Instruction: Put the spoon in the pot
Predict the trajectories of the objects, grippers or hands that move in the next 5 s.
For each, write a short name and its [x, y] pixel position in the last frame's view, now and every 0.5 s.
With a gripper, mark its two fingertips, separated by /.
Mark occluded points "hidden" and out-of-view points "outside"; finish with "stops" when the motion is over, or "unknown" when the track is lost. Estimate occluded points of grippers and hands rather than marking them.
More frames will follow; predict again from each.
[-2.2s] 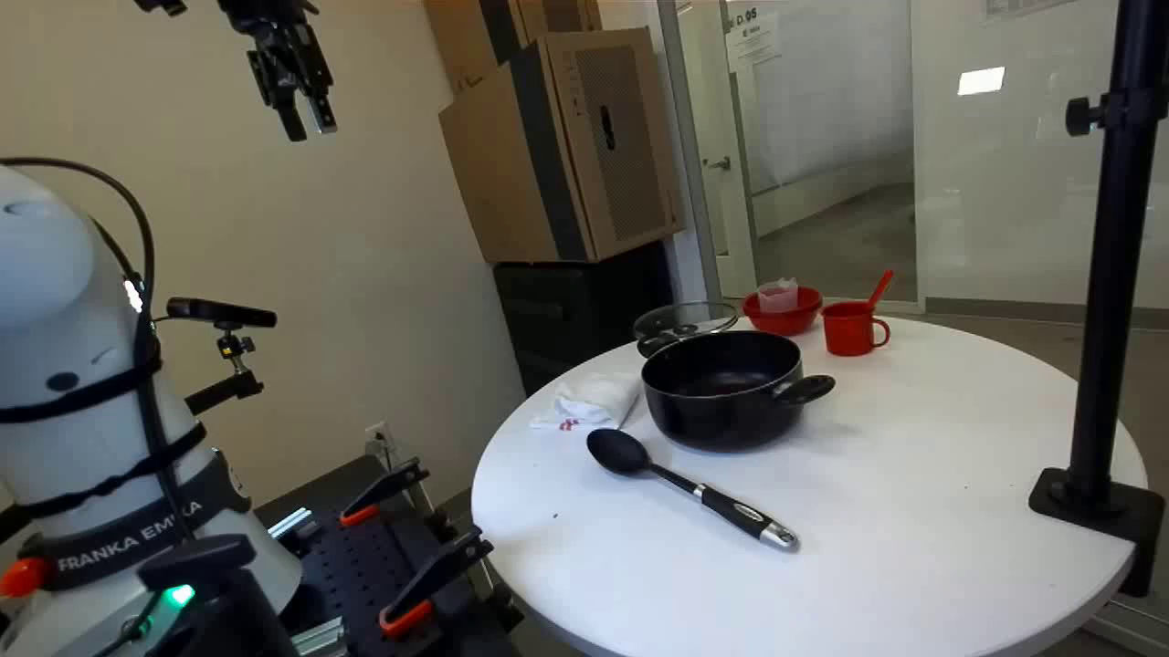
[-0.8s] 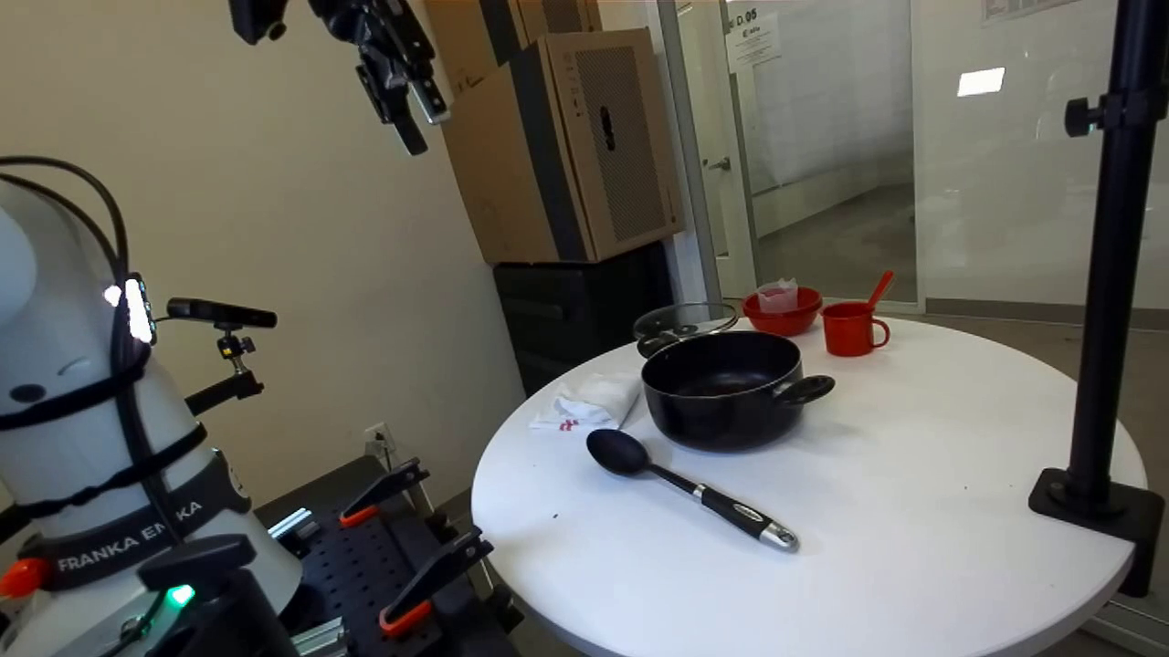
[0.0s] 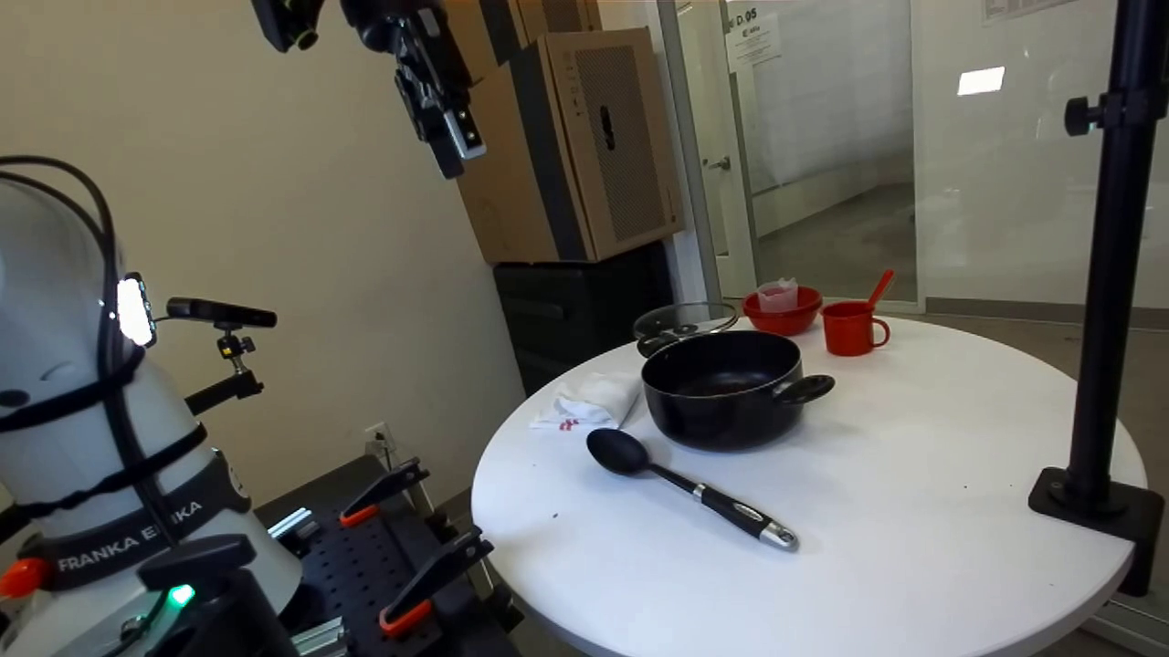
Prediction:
gripper: [482, 155]/[462, 175] [547, 180]/[522, 189] [661, 248]/[611, 247] [727, 283]/[658, 281] [750, 322]/[672, 316] [750, 322]/[668, 320] [746, 316]/[660, 319] [757, 336]/[678, 336] [745, 331]/[678, 327] [780, 326]/[724, 327] [829, 280]/[792, 300]

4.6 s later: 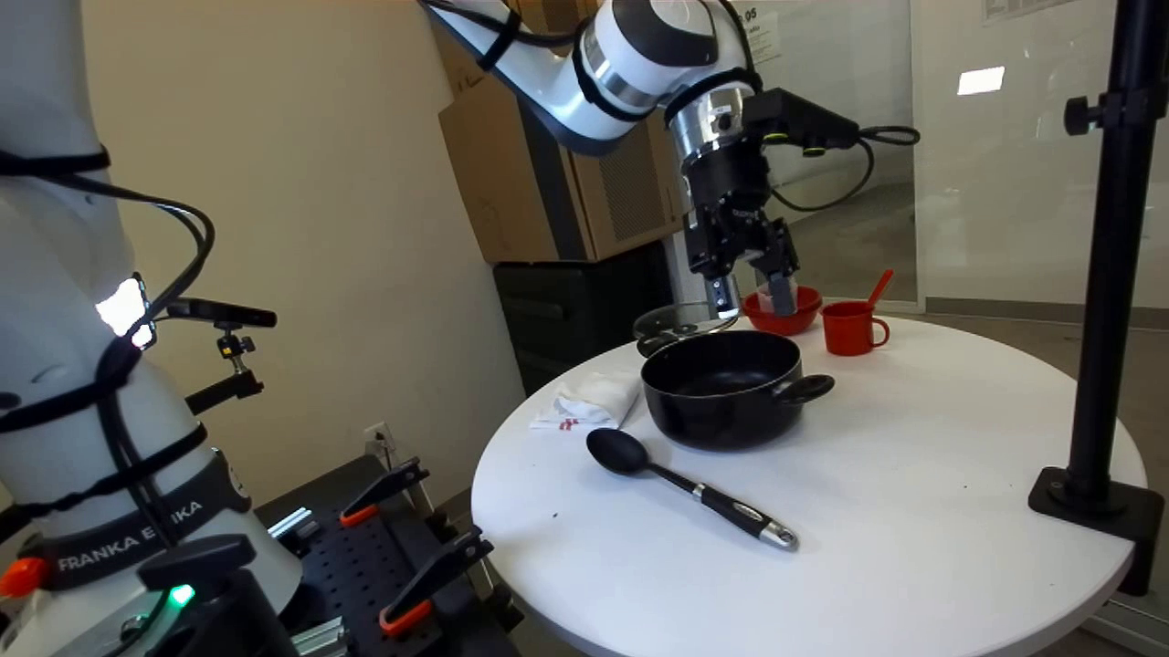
gripper: [789, 316]/[737, 319] [836, 278]/[796, 304] [801, 327]/[756, 363] [772, 401]/[735, 437] [777, 467]/[741, 504] [796, 483]/[764, 522] [798, 478]/[771, 520] [790, 474]/[753, 515] [765, 485]/[721, 523] [763, 504]/[741, 525] [765, 505]/[752, 519]

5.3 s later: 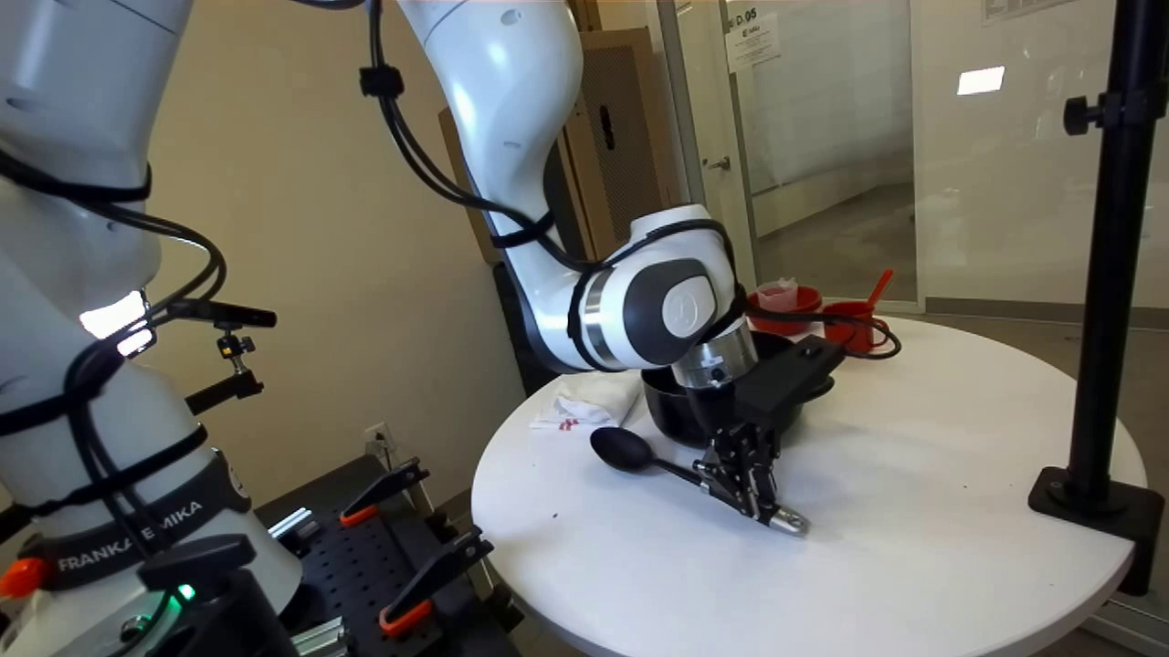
black serving spoon: [696, 480] [699, 466] [698, 418] [703, 342] [740, 274] [750, 269] [743, 301] [745, 328] [735, 354] [732, 372] [730, 385]
gripper: [767, 497]/[753, 513] [767, 484]/[756, 498] [770, 424]/[760, 438] [768, 329]/[761, 340] [816, 206]/[813, 213] [802, 180]/[799, 185] [779, 223]/[776, 230] [777, 262]/[773, 270] [776, 306]/[769, 315] [781, 324]/[769, 340] [787, 317]/[760, 349]

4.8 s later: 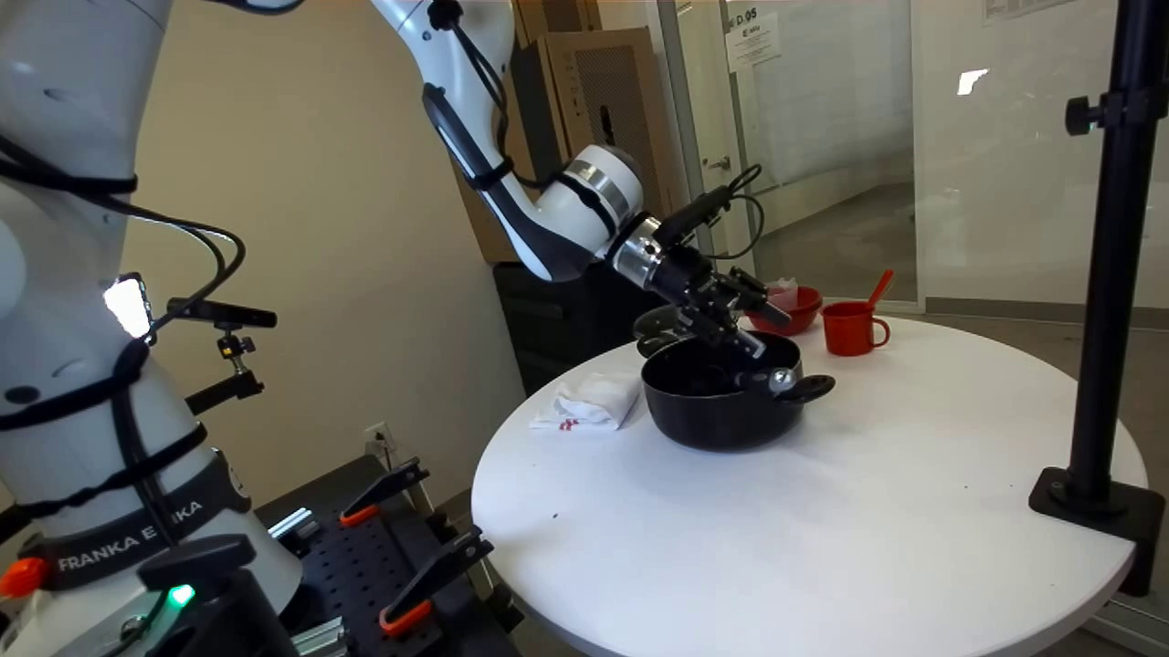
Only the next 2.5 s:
gripper: [787, 323]/[765, 349] [778, 294]/[754, 328] [735, 227]/[722, 263] [663, 216]/[662, 249] [592, 276]/[595, 307] [579, 292]/[583, 322]

